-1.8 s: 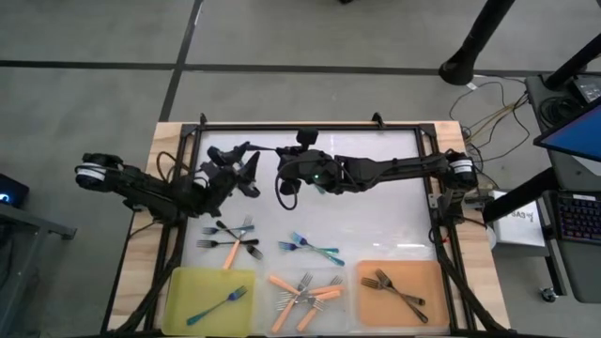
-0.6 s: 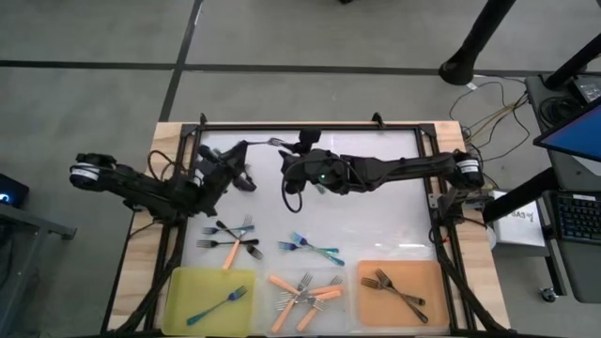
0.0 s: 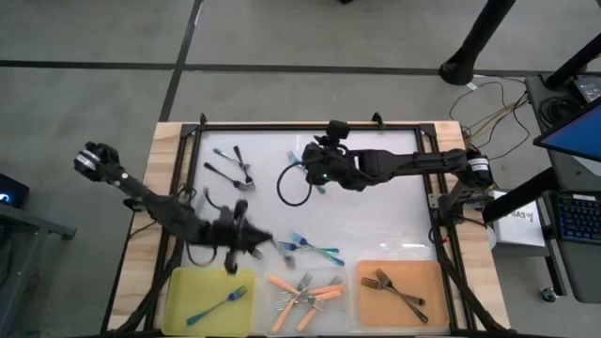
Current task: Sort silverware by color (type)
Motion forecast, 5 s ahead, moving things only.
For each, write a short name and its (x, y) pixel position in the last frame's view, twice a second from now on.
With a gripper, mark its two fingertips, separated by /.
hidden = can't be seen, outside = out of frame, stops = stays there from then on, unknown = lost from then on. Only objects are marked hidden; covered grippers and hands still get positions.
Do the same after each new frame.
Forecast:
iridescent blue fork: (277, 247) (212, 283) (200, 300) (206, 302) stops
robot's left gripper: (272, 237)/(272, 237) (229, 261)/(229, 261) (223, 292)/(223, 292) (225, 295)/(226, 298) (224, 279)/(227, 286) (224, 267)/(227, 275) (225, 260)/(228, 267) (225, 260)/(228, 267) (227, 259)/(229, 267) (226, 259)/(229, 267) (230, 252)/(233, 259)
robot's right gripper: (313, 142)/(315, 137) (322, 151)/(325, 146) (317, 162)/(319, 158) (316, 165)/(318, 161) (314, 159)/(317, 155) (312, 162)/(314, 158) (308, 170)/(310, 166) (303, 168)/(306, 165) (303, 174)/(306, 171) (306, 173)/(306, 173) (305, 161)/(305, 161)

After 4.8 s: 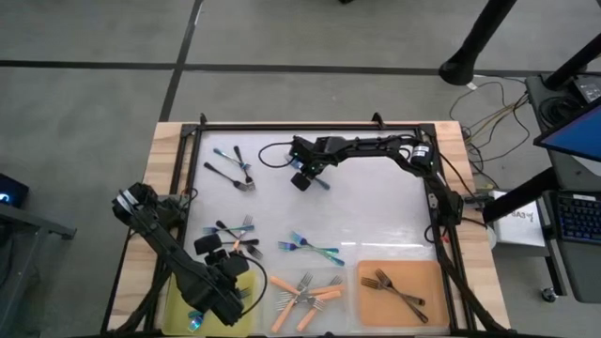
iridescent blue fork: (307, 173) (311, 158) (315, 152) (316, 155) (310, 152) (298, 151) (291, 149) (289, 149) (278, 161) (252, 211) (228, 282)
robot's left gripper: (226, 259)/(229, 266) (242, 233)/(246, 239) (255, 187)/(258, 194) (272, 176)/(273, 181) (270, 153)/(273, 158) (268, 140)/(274, 149) (264, 126)/(272, 133) (270, 129)/(270, 129) (267, 129)/(267, 129) (250, 184)/(250, 184) (216, 261)/(216, 261)
robot's right gripper: (307, 171)/(307, 170) (306, 147)/(306, 147) (314, 156)/(314, 156) (317, 157)/(317, 157) (303, 155)/(303, 154) (292, 151)/(293, 151) (287, 146)/(287, 146) (286, 146)/(286, 145) (294, 157)/(298, 149) (320, 169)/(324, 162) (318, 168)/(321, 161)

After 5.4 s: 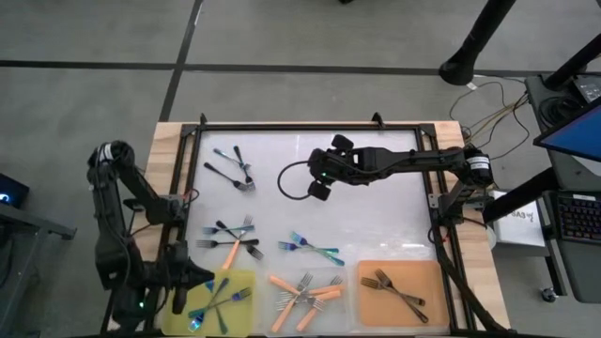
iridescent blue fork: (215, 304) (187, 298) (189, 288) (205, 287) (213, 297) stops
iridescent blue fork: (317, 249) (317, 249) (317, 249) (317, 249) (317, 249) (317, 249) (317, 249) (317, 249) (318, 246) (319, 240) (320, 235)
robot's left gripper: (214, 278)/(214, 278) (196, 271)/(196, 271) (200, 280)/(200, 280) (216, 274)/(216, 274) (227, 283)/(227, 290) (247, 239)/(250, 247) (249, 230)/(253, 237) (248, 230)/(251, 237) (245, 228)/(248, 236) stops
robot's right gripper: (316, 167)/(319, 161) (315, 167)/(319, 161) (314, 166)/(317, 160) (314, 166)/(318, 159) (315, 165)/(319, 158) (322, 189)/(325, 183) (316, 221)/(318, 214) (307, 243)/(308, 236) (308, 248)/(308, 241) (310, 238)/(310, 233) (310, 233)/(310, 233)

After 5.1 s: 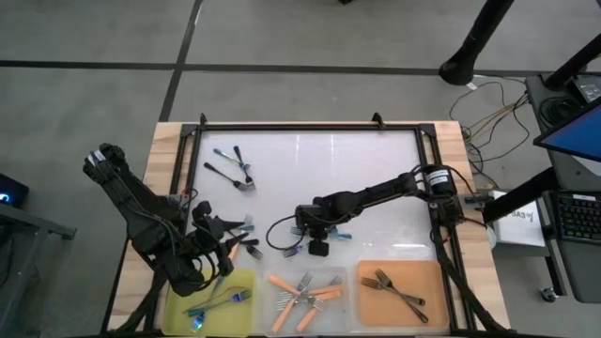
iridescent blue fork: (320, 234) (303, 212) (286, 191) (281, 198) (280, 198) (279, 196) (254, 204) (229, 212) hidden hidden hidden
robot's left gripper: (245, 224)/(248, 232) (248, 221)/(252, 228) (254, 215)/(259, 222) (255, 203)/(262, 209) (254, 192)/(261, 197) (254, 189)/(255, 189) (248, 180)/(248, 180) (245, 195)/(245, 195) (239, 248)/(239, 248) (224, 276)/(224, 276) (206, 289)/(206, 289)
robot's right gripper: (311, 233)/(311, 233) (299, 212)/(299, 212) (272, 188)/(272, 188) (267, 196)/(267, 195) (266, 196)/(266, 195) (265, 195)/(265, 194) (273, 195)/(273, 190) (295, 199)/(297, 190) (304, 199)/(306, 192) stops

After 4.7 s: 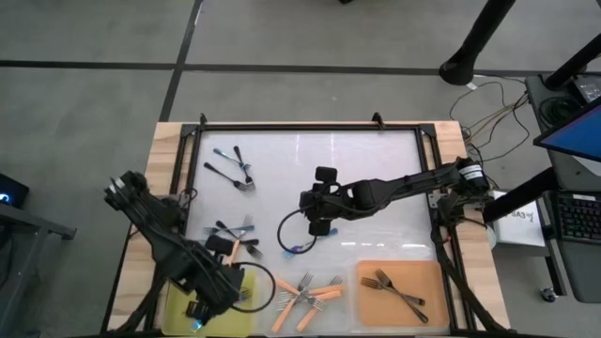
iridescent blue fork: (220, 303) (220, 303) (220, 303) (220, 303) (220, 303) (219, 304) (215, 309) (215, 312) stops
robot's left gripper: (220, 284)/(220, 284) (203, 292)/(203, 292) (218, 277)/(218, 277) (209, 285)/(209, 285) (205, 275)/(205, 275) (188, 268)/(188, 269) (210, 282)/(210, 282) (234, 293)/(233, 295) (242, 279)/(241, 288) (252, 258)/(251, 266) (256, 261)/(254, 269)
robot's right gripper: (306, 200)/(307, 193) (307, 196)/(308, 189) (305, 195)/(306, 188) (305, 191)/(306, 184) (304, 191)/(306, 184) (304, 191)/(306, 184) (304, 191)/(306, 184) (304, 191)/(306, 184) (312, 190)/(313, 183) (321, 223)/(320, 217) (313, 240)/(312, 234)

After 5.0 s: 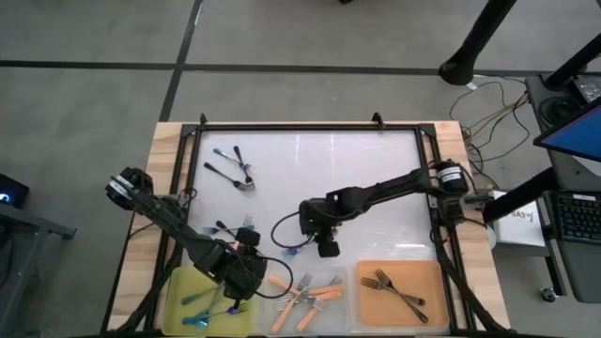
iridescent blue fork: (310, 243) (310, 243) (309, 239) (310, 228) (307, 202) (299, 191) (291, 180) (283, 169) stops
robot's left gripper: (256, 261)/(254, 269) (255, 262)/(253, 270) (253, 263)/(251, 271) (253, 263)/(251, 271) (252, 245)/(250, 253) (232, 170)/(236, 177) (236, 174)/(239, 179) (245, 172)/(249, 177) (247, 166)/(252, 171) (251, 162)/(256, 167) (252, 161)/(255, 164)
robot's right gripper: (313, 240)/(312, 234) (313, 242)/(312, 236) (311, 240)/(311, 236) (312, 230)/(312, 230) (309, 203)/(309, 203) (307, 193)/(308, 193) (292, 177)/(292, 177) (281, 168)/(281, 167) (277, 167)/(277, 167) stops

